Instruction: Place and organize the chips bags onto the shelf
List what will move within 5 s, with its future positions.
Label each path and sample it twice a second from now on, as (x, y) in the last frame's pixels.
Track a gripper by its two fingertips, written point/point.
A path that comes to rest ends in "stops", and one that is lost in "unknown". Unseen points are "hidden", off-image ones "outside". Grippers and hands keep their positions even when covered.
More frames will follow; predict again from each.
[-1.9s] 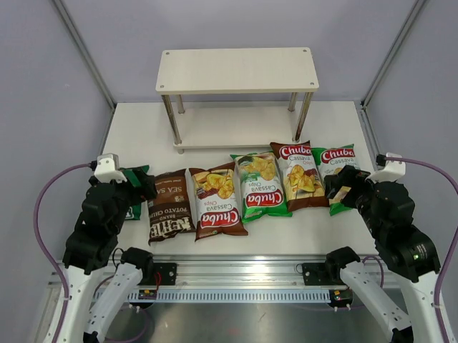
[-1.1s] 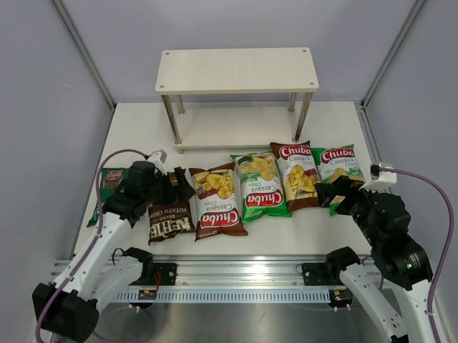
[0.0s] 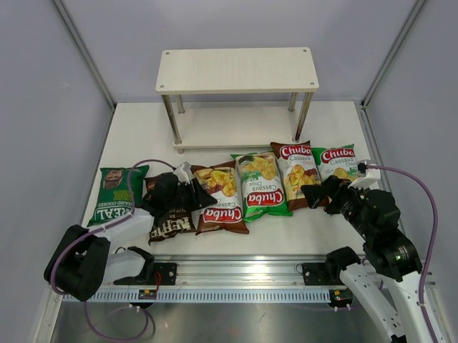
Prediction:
brown Chuba cassava chips bag: (218, 198) (210, 193) (204, 176) (201, 164) (200, 159) (200, 154) (225, 124) (269, 77) (280, 65) (287, 59) (291, 55)
robot's left gripper: (210, 202)/(215, 200) (204, 198)/(208, 196) (200, 182)/(202, 181) (196, 171)/(196, 170) (195, 170)/(195, 169) (195, 168)/(194, 166) (179, 175)/(190, 170) (153, 179)/(175, 176) (145, 187)/(171, 188) stops
robot's right gripper: (302, 186)/(324, 188) (277, 192)/(291, 195) (256, 203)/(260, 206) (225, 208)/(230, 202) (217, 191)/(223, 181) (217, 177)/(220, 174) (229, 161)/(232, 160) (274, 101)/(276, 103) (289, 78)/(290, 82) (292, 75)/(293, 83) (296, 68)/(297, 75)

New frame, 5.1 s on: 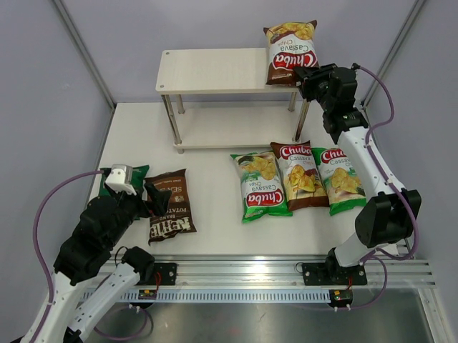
brown Chuba cassava chips bag: (300, 176) (300, 176) (300, 176) (300, 176) (300, 176) (300, 176) (301, 176) (300, 176) (292, 178) (283, 177) (262, 188)
green Chuba cassava chips bag: (260, 186) (260, 186) (260, 186) (260, 186) (260, 186) (260, 186) (259, 186) (253, 186) stops
robot's left gripper: (144, 188)/(170, 190) (144, 189)/(170, 191) (146, 188)/(172, 190) (198, 183)/(218, 182) (271, 171)/(291, 171) (280, 180)/(301, 178) (287, 184)/(305, 180) (287, 187)/(301, 183) (287, 189)/(292, 188) (279, 188)/(283, 192) (243, 200)/(246, 206)
robot's right gripper: (295, 69)/(296, 76) (297, 65)/(302, 86) (305, 80)/(316, 102) (317, 128)/(336, 140) (314, 175)/(331, 182) (315, 180)/(331, 186) (307, 182)/(321, 187) (306, 183)/(319, 188) (306, 183)/(319, 188) (310, 185)/(327, 185) (298, 202)/(312, 182)

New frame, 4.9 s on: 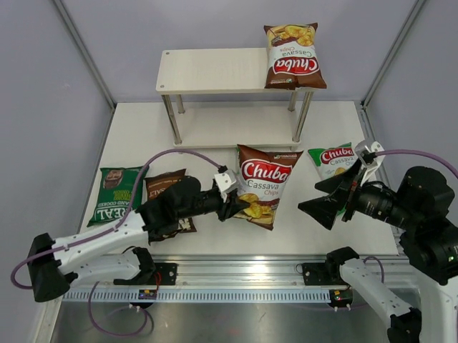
brown Chuba cassava chips bag: (263, 184) (256, 215) (252, 224) (250, 229) (248, 218) (242, 194) (223, 143) (223, 73) (238, 32) (245, 45) (241, 53)
robot's left gripper: (247, 198)/(250, 204) (235, 226)/(236, 232) (230, 234)/(231, 240) (227, 238)/(228, 245) (225, 225)/(229, 238) (181, 188)/(207, 198) (139, 187)/(169, 191) (132, 189)/(163, 191) (126, 190)/(156, 190) (124, 190)/(155, 190) (118, 191)/(148, 190)
robot's right gripper: (299, 203)/(315, 184) (260, 184)/(271, 164) (262, 220)/(269, 198) (258, 223)/(262, 205) (258, 208)/(258, 207) (257, 194)/(257, 192) (249, 142)/(250, 142) (240, 64)/(241, 65) (242, 45)/(243, 47) (240, 52)/(242, 56) (235, 59)/(239, 68)

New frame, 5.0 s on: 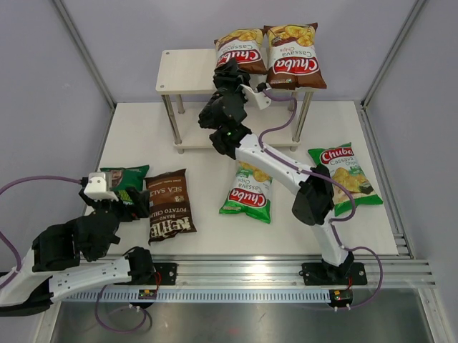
robot's left gripper: (118, 191)/(148, 190) (119, 191)/(148, 190) (118, 191)/(148, 190) (117, 192)/(146, 190) (116, 192)/(145, 190) (116, 192)/(144, 190) (120, 192)/(149, 190) (136, 192)/(165, 192) (132, 194)/(161, 195) stops
robot's right gripper: (235, 59)/(239, 68) (255, 48)/(259, 64) (247, 64)/(247, 68) (233, 79)/(234, 83) (232, 72)/(233, 76) (230, 69)/(230, 73) (239, 71)/(244, 87) (218, 145)/(233, 148) (190, 193)/(206, 193) (173, 194)/(187, 194) (184, 199)/(184, 199)

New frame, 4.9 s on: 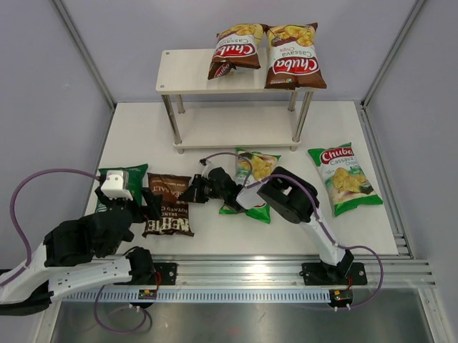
dark brown Kettle potato chips bag: (168, 205) (186, 194) (205, 180) (214, 173) (211, 174) (190, 171) (153, 161) (154, 118) (163, 76) (172, 34) (182, 54)
robot's left gripper: (132, 194)/(160, 194) (132, 196)/(159, 195) (155, 209)/(169, 202) (189, 208)/(190, 195) (194, 194)/(189, 181) (187, 185)/(187, 183) (146, 160)/(147, 159) (124, 95)/(127, 91) (148, 26)/(152, 22) (166, 26)/(169, 23) (176, 65)/(178, 62)
robot's right gripper: (180, 198)/(181, 198) (194, 186)/(194, 186) (214, 167)/(214, 167) (225, 158)/(225, 158) (220, 164)/(220, 164) (222, 175)/(225, 170) (260, 171)/(269, 162) (266, 174)/(279, 169) (281, 179)/(293, 173) (293, 181)/(306, 175) (292, 182)/(305, 176)

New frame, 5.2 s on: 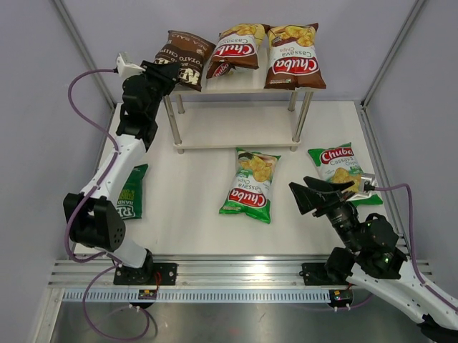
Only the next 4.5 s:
robot's left gripper: (175, 66)/(177, 63) (179, 76)/(181, 71) (170, 89)/(180, 70) (151, 101)/(166, 82) (168, 139)/(188, 133) (209, 181)/(225, 182) (233, 187)/(245, 187) (250, 190)/(253, 190) (243, 192)/(246, 192) (249, 180)/(250, 179)
robot's right gripper: (291, 182)/(304, 177) (291, 182)/(304, 177) (289, 182)/(303, 178) (264, 186)/(287, 184) (270, 190)/(292, 188) (269, 207)/(289, 201) (266, 218)/(282, 209) (268, 217)/(284, 209) (268, 215)/(282, 217) (257, 205)/(268, 207)

